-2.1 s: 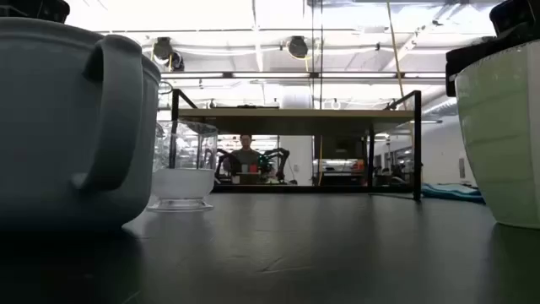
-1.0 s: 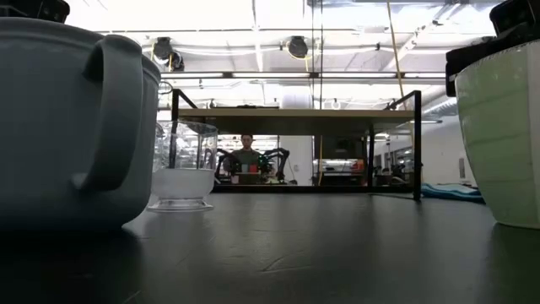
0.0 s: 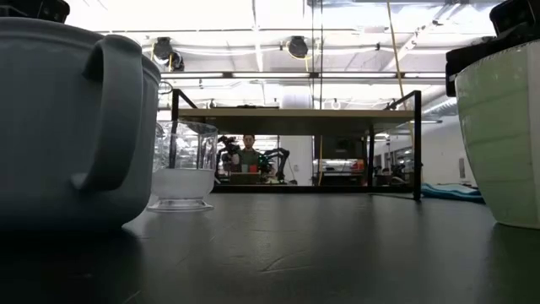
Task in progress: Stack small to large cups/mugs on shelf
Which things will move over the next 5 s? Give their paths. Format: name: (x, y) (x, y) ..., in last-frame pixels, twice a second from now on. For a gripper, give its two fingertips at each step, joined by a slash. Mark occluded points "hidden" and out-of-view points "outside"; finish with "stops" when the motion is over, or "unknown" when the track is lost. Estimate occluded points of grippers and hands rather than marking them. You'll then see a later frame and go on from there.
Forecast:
left gripper: (94, 61)/(89, 84) (94, 61)/(89, 84) (94, 61)/(89, 84) (100, 52)/(92, 78) (106, 42)/(96, 71) (120, 26)/(106, 60) (123, 22)/(108, 57) (122, 23)/(107, 58) (121, 23)/(107, 58) (128, 28)/(111, 61) (141, 35)/(120, 66)
right gripper: (447, 56)/(448, 93) (447, 56)/(448, 93) (447, 56)/(448, 93) (447, 53)/(448, 91) (447, 50)/(447, 90) (447, 47)/(447, 86) (447, 39)/(447, 82) stops

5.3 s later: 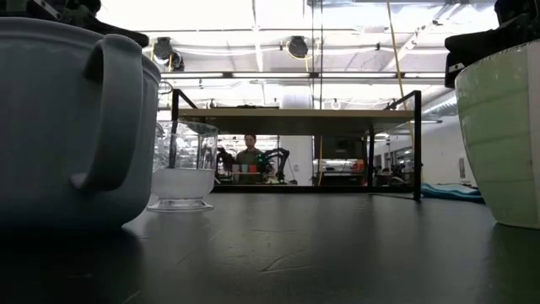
left gripper: (148, 40)/(125, 69) (166, 27)/(138, 62) (172, 31)/(144, 64) (184, 37)/(154, 68) (205, 38)/(170, 73) (216, 47)/(178, 80) (216, 62)/(178, 86) (215, 65)/(182, 79) (212, 69)/(182, 77) (209, 84)/(170, 90) (209, 89)/(167, 94)
right gripper: (446, 41)/(447, 84) (446, 41)/(447, 84) (446, 41)/(447, 84) (446, 42)/(447, 85) (446, 43)/(447, 85) (446, 47)/(447, 87) (446, 52)/(447, 90) stops

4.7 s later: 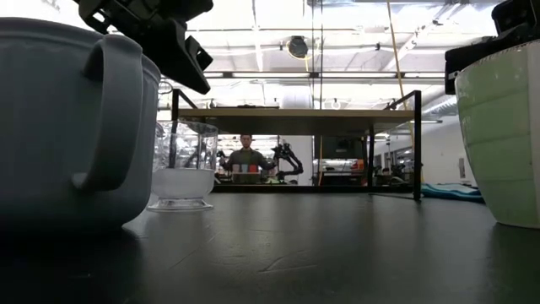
left gripper: (208, 90)/(165, 95) (210, 89)/(168, 94) (213, 94)/(170, 98) (206, 103)/(166, 105) (195, 117)/(157, 117) (192, 118)/(155, 118) (197, 112)/(159, 114) (195, 127)/(157, 125) (198, 131)/(159, 129) (203, 125)/(163, 123) (202, 128)/(161, 126)

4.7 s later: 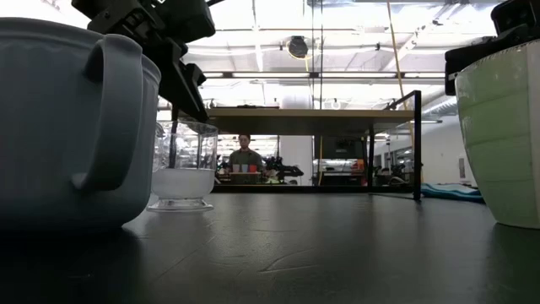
left gripper: (206, 121)/(165, 120) (199, 133)/(159, 130) (196, 132)/(157, 130) (189, 136)/(152, 133) (186, 137)/(150, 135) (188, 134)/(152, 133) (190, 130)/(154, 129) (190, 143)/(162, 139) (193, 142)/(173, 139) (195, 142)/(182, 139) (195, 142)/(186, 139)

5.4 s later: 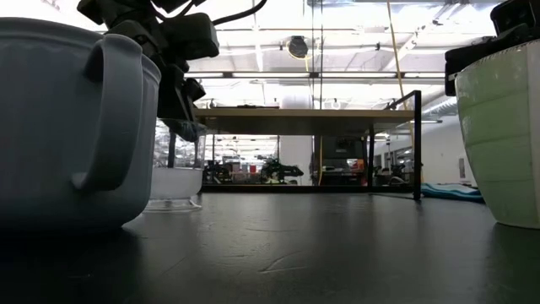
clear glass mug: (172, 165) (176, 165) (178, 165) (182, 146) (179, 129) (180, 130) (180, 130) (188, 127) (199, 100) (201, 81) (195, 83)
left gripper: (194, 141)/(187, 139) (194, 141)/(188, 140) (195, 141)/(189, 140) (194, 122)/(188, 121) (193, 108)/(187, 107) (193, 108)/(187, 107) (194, 108)/(188, 107) (202, 109)/(196, 107) (213, 87)/(207, 85) (214, 70)/(209, 69) (210, 72)/(204, 72)

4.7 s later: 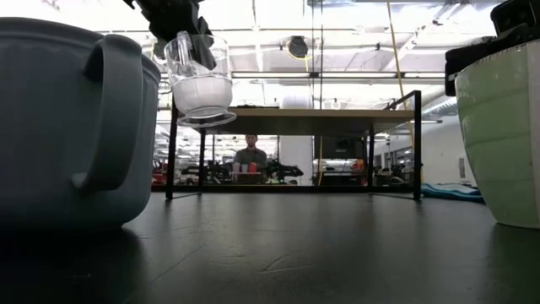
clear glass mug: (200, 79) (192, 86) (201, 50) (202, 46) (213, 47) (216, 58) (219, 71) (217, 73) (212, 73) (210, 76) (208, 79)
left gripper: (213, 68)/(208, 68) (208, 75)/(202, 74) (214, 42)/(209, 41) (212, 39)/(207, 38) (219, 37)/(214, 36) (223, 45)/(219, 44) (226, 59)/(222, 59) (223, 63)/(219, 63) (220, 64)/(216, 64) (218, 66)/(214, 66) (216, 68)/(212, 68)

